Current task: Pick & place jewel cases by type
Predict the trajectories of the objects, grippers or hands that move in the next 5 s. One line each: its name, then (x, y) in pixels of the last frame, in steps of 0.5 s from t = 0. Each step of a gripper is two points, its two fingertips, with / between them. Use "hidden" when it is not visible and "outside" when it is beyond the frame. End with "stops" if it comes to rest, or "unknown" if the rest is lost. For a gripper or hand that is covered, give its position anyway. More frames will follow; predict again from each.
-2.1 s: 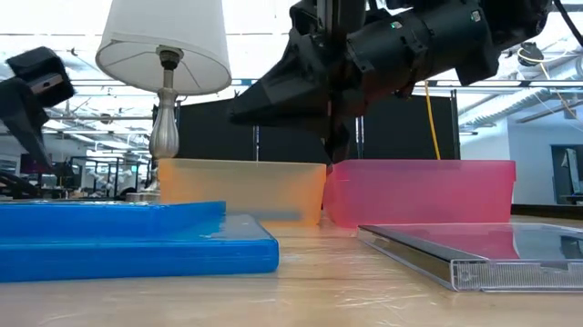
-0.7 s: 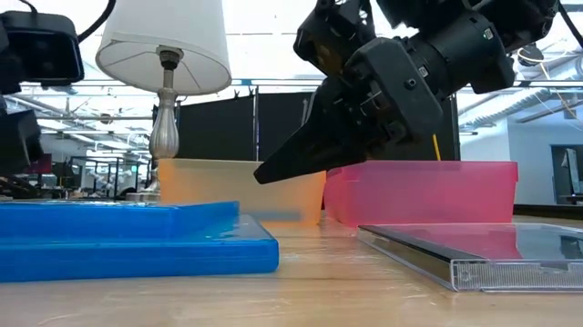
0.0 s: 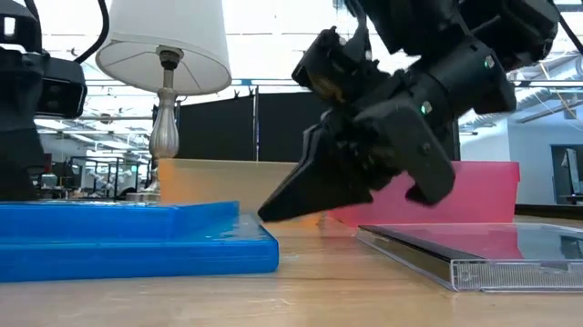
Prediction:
blue translucent disc case: (109, 221) (109, 221) (109, 221) (103, 221) (96, 222) (93, 222) (92, 219) (91, 217) (90, 220) (88, 221) (85, 200)
blue translucent disc case: (137, 250) (135, 250) (135, 250) (128, 250) (121, 250) (116, 253) (115, 258) (113, 264) (113, 252) (111, 248) (107, 248)
left gripper: (9, 218)/(27, 211) (9, 218)/(27, 211) (9, 218)/(27, 211) (8, 218)/(26, 211) (7, 218)/(24, 211) (7, 217)/(23, 209) (6, 213)/(22, 202) (5, 208)/(20, 194) (2, 214)/(17, 204) (0, 210)/(3, 201) (0, 209)/(0, 193)
right gripper: (264, 219)/(260, 213) (249, 205)/(244, 198) (246, 205)/(241, 198) (222, 214)/(217, 207) (198, 224)/(193, 216) (194, 225)/(188, 217) (193, 228)/(187, 219) (192, 230)/(185, 221) (189, 226)/(183, 217) (183, 224)/(178, 215) (175, 225)/(169, 217)

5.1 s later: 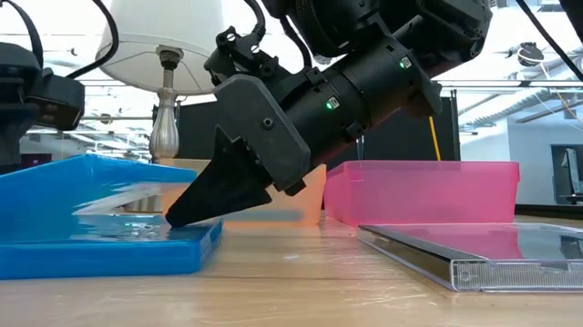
blue translucent disc case: (84, 194) (82, 205) (87, 215) (95, 220) (95, 219) (89, 219) (66, 219) (68, 208) (66, 184) (72, 144) (82, 77)
blue translucent disc case: (107, 248) (128, 246) (137, 245) (137, 245) (137, 245) (137, 245) (137, 245) (137, 245) (136, 247) stops
left gripper: (0, 209)/(0, 191) (0, 214)/(4, 201) (0, 216)/(6, 206) (0, 213)/(9, 204) (10, 197)/(26, 192) (42, 197)/(51, 192) (3, 218)/(19, 202) (0, 203)/(8, 173) (0, 153)/(4, 131) (3, 95)/(5, 83) (9, 27)/(18, 18)
right gripper: (173, 225)/(168, 217) (177, 167)/(173, 159) (177, 171)/(172, 164) (174, 207)/(168, 200) (172, 208)/(166, 200) (161, 208)/(156, 199) (128, 209)/(123, 198) (129, 209)/(123, 198) (129, 190)/(124, 181) (188, 118)/(188, 112) (337, 7)/(344, 5)

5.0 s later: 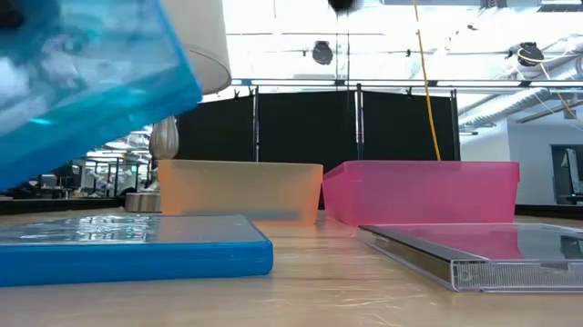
blue translucent disc case: (82, 77) (120, 69) (146, 91) (174, 71) (186, 51) (200, 46) (225, 41) (246, 61) (251, 118) (240, 152) (239, 163)
left gripper: (9, 27)/(18, 18) (69, 11)/(78, 5) (98, 45)/(108, 39) (124, 26)/(131, 22) (130, 3)/(137, 0) outside outside outside outside outside outside
right gripper: (337, 7)/(344, 5) (299, 0)/(304, 0) (231, 34)/(231, 28) (223, 20)/(227, 15) (214, 6)/(223, 8) (227, 2)/(236, 6) (247, 2)/(255, 5) (258, 33)/(265, 36) (258, 101)/(263, 104) (247, 134)/(253, 136) (245, 140)/(257, 147)

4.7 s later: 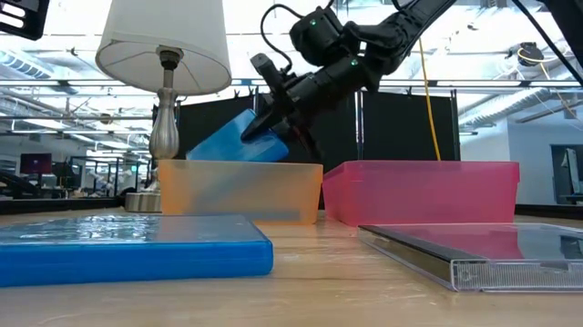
blue translucent disc case: (237, 158) (240, 167) (242, 178) (241, 199) (241, 204) stops
left gripper: outside outside outside outside outside outside outside (73, 155)/(113, 171) (73, 167)/(107, 175) (73, 178)/(100, 179) (72, 165)/(102, 168)
right gripper: (243, 138)/(250, 141) (247, 142)/(263, 151) (252, 148)/(277, 161) (267, 148)/(292, 154) (281, 116)/(293, 118) outside outside outside outside outside (318, 172)/(311, 160)

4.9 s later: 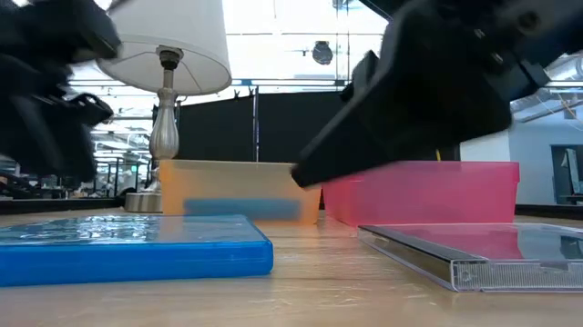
clear CD jewel case: (486, 255) (486, 255) (486, 255) (486, 255) (486, 255) (486, 255) (486, 255) (486, 255) (486, 255) (458, 251) (439, 249)
left gripper: (56, 173)/(89, 177) (136, 132)/(155, 132) (242, 111)/(252, 105) (354, 157)/(382, 138) (389, 179)/(403, 167) (383, 189)/(395, 179) (384, 185)/(401, 171) (387, 235)/(396, 196) (399, 278)/(410, 209) (466, 277)/(454, 210) (454, 267)/(441, 211)
right gripper: (302, 183)/(294, 171) (385, 127)/(379, 119) (490, 108)/(486, 101) outside outside outside (552, 212)/(544, 205) outside outside (574, 170)/(568, 163) (568, 179)/(562, 172)

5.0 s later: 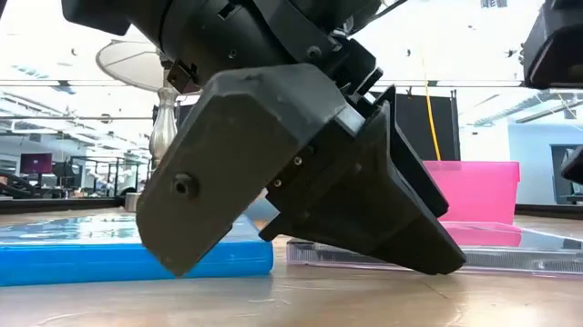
blue translucent disc case: (135, 250) (135, 250) (135, 250) (133, 244) (104, 239) stops
clear CD jewel case: (439, 249) (441, 249) (444, 249) (441, 248) (372, 252) (402, 259) (432, 266) (445, 269) (445, 269) (445, 269) (433, 271)
left gripper: (454, 267)/(441, 211) (381, 271)/(394, 211) (308, 274)/(347, 211) (306, 260)/(337, 203) (305, 260)/(339, 202) (332, 268)/(360, 222) (359, 276)/(381, 242) (341, 184)/(353, 167) (297, 128)/(303, 124) (265, 211)/(272, 207) (249, 242)/(263, 237)
right gripper: (568, 179)/(562, 172) (527, 187)/(520, 180) (486, 195)/(478, 189) (489, 223)/(481, 218) (479, 227)/(468, 223) (502, 202)/(493, 197) (525, 177)/(518, 170) (557, 152)/(551, 145) (579, 136)/(574, 130) outside (566, 180)/(560, 174)

